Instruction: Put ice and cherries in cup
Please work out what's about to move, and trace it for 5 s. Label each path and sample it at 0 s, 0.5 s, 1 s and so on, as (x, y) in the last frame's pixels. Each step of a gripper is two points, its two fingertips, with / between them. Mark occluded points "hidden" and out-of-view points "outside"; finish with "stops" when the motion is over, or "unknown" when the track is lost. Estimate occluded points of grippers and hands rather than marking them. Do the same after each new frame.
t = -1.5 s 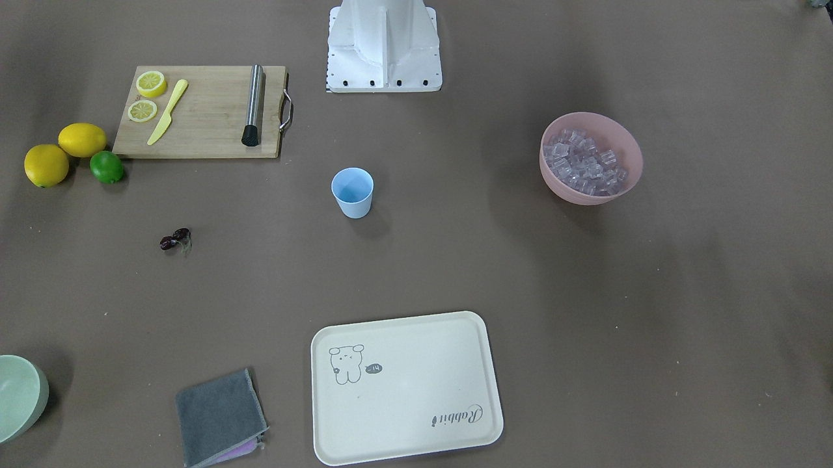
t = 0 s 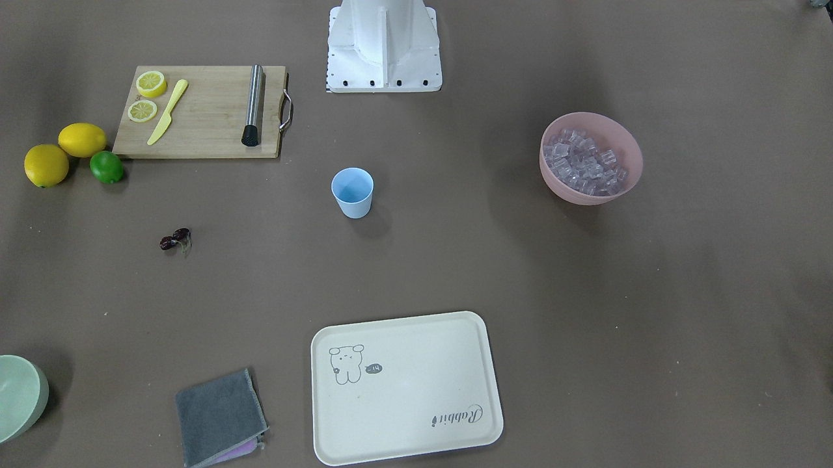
robot's left gripper: outside outside outside outside (822, 142)/(775, 129) (766, 158)/(718, 151) (704, 153)/(659, 147) (629, 143)/(588, 138) (611, 140)/(570, 135) (606, 145)/(566, 140) (602, 151)/(563, 146)

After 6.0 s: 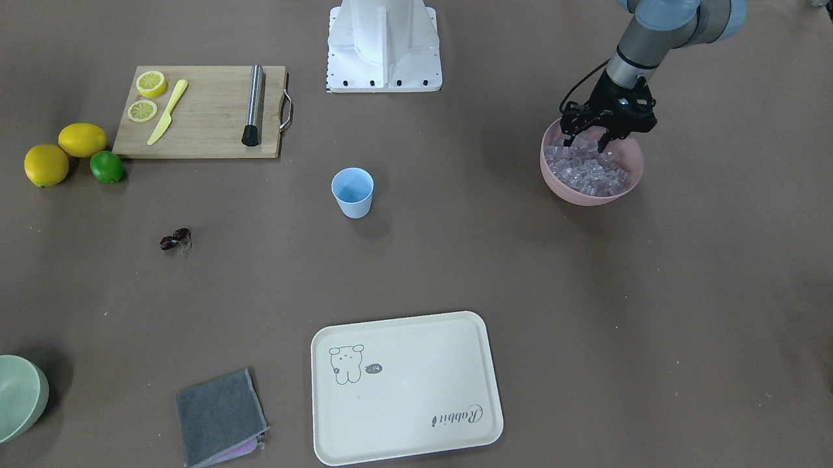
clear ice cube: (584, 147) (584, 147) (584, 148) (583, 137) (568, 128) (520, 134) (449, 152) (403, 160) (360, 167) (348, 175) (350, 185)
robot's left gripper: (598, 150)/(566, 147) (593, 151)/(569, 148) (591, 150)/(572, 148) (588, 143)/(569, 140) (585, 128)/(565, 123) (522, 137)/(502, 130) (455, 157)/(435, 150) (392, 161)/(370, 154) (359, 175)/(337, 168) (354, 173)/(332, 167) (365, 167)/(340, 159)

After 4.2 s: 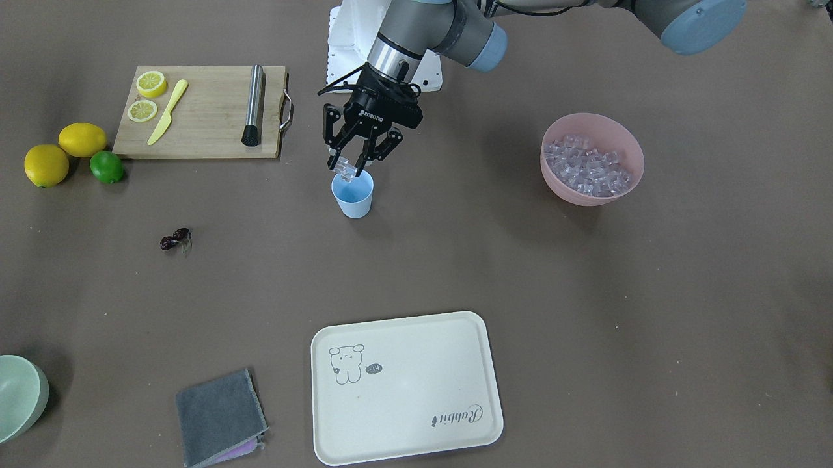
clear ice cube: (346, 169) (349, 178) (351, 188) (354, 197) stops
robot's left gripper: (354, 175)/(331, 169) (359, 172)/(337, 165) (370, 166)/(335, 154) (380, 160)/(335, 145) (435, 143)/(388, 129) (524, 153)/(477, 138) (582, 162)/(537, 145) (591, 186)/(563, 175) (598, 193)/(569, 182) (610, 193)/(578, 183) (602, 190)/(571, 184)

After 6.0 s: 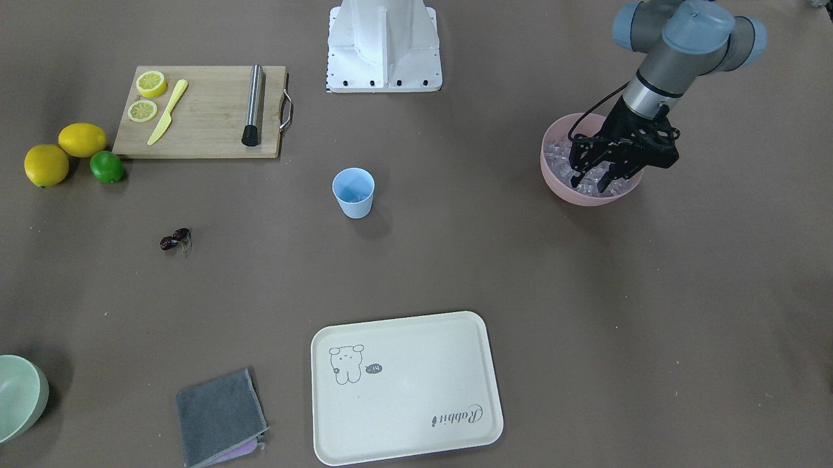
clear ice cube: (588, 187) (588, 187) (588, 187) (588, 188) (587, 188) (544, 180) (492, 170) (439, 165) (382, 170) (362, 179) (359, 190)
robot's left gripper: (598, 190)/(574, 186) (597, 191)/(574, 186) (596, 191)/(576, 187) (595, 191)/(577, 188) (592, 191)/(580, 188) (587, 171)/(575, 167) (529, 165)/(517, 160) (434, 164)/(423, 160) (378, 170)/(366, 167) (368, 174)/(348, 169) (394, 161)/(349, 149)

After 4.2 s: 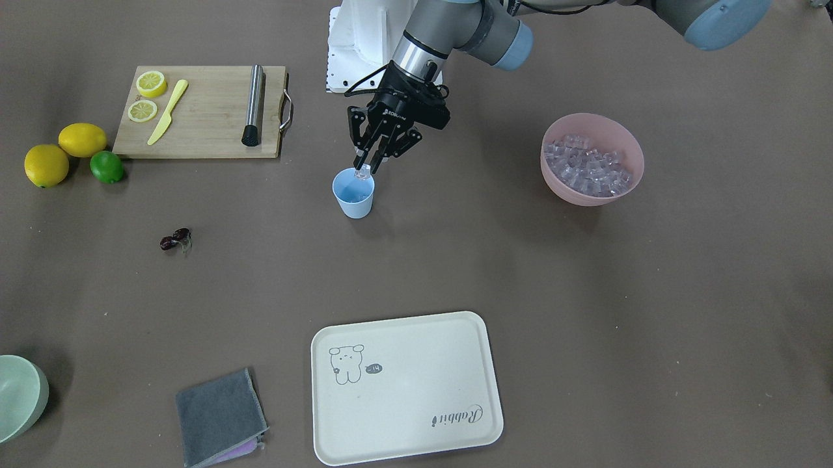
clear ice cube: (363, 172) (361, 183) (358, 194) stops
robot's left gripper: (369, 172)/(357, 169) (369, 174)/(345, 168) (419, 146)/(372, 134) (542, 135)/(492, 120) (751, 139)/(693, 123) outside outside outside outside stops
robot's right gripper: outside outside outside (28, 172)/outside (137, 194)/(84, 193) (204, 192)/(151, 189) (220, 200)/(169, 197) (219, 208)/(169, 216) (210, 222)/(160, 236) (208, 241)/(173, 255) (205, 243)/(177, 256)

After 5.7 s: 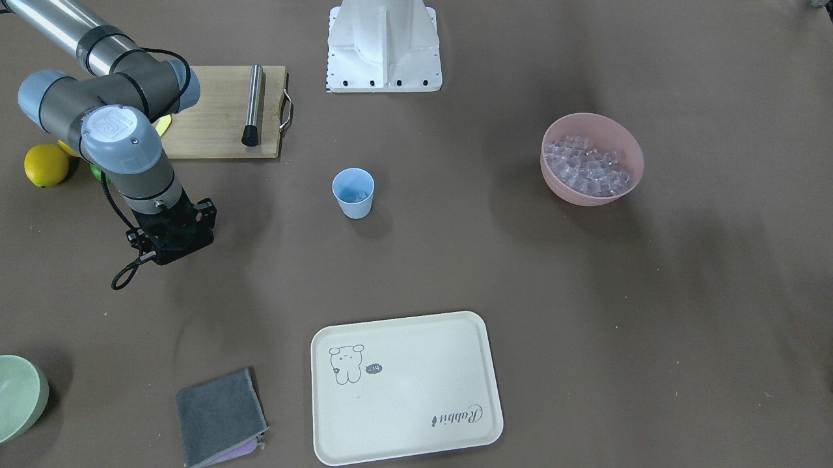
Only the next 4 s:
robot's right gripper: (200, 242)/(175, 253) (193, 242)/(169, 253) (191, 244)/(172, 252) (190, 244)/(172, 252) (186, 246)/(176, 250) stops

